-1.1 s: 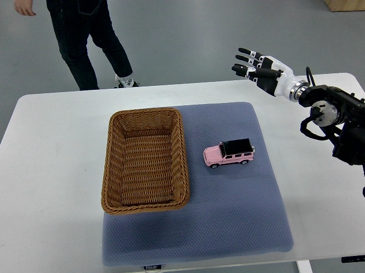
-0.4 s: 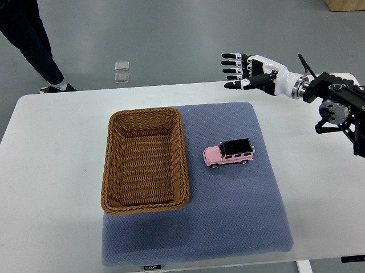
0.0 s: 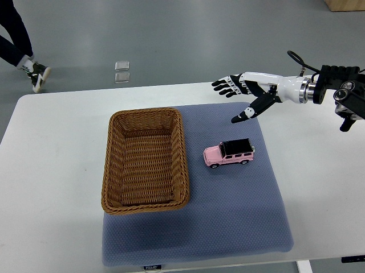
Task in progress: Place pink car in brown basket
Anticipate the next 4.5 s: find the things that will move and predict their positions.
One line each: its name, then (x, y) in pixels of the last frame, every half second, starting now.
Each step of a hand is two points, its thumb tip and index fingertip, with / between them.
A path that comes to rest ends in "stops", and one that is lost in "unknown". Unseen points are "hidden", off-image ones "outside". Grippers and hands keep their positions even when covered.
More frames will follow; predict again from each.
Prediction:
pink toy car with black roof: (229, 153) (229, 153) (229, 153) (230, 153) (226, 135) (192, 129) (137, 141) (141, 147) (145, 153) (147, 155)
white and black robot hand: (232, 121)/(226, 96) (247, 148)/(217, 117) (234, 165)/(209, 133) (233, 162)/(214, 140) (231, 144)/(213, 125) (197, 138)/(179, 119) (144, 148)/(124, 129) (160, 129)/(151, 110) (176, 110)/(177, 92) (189, 97)/(196, 83)

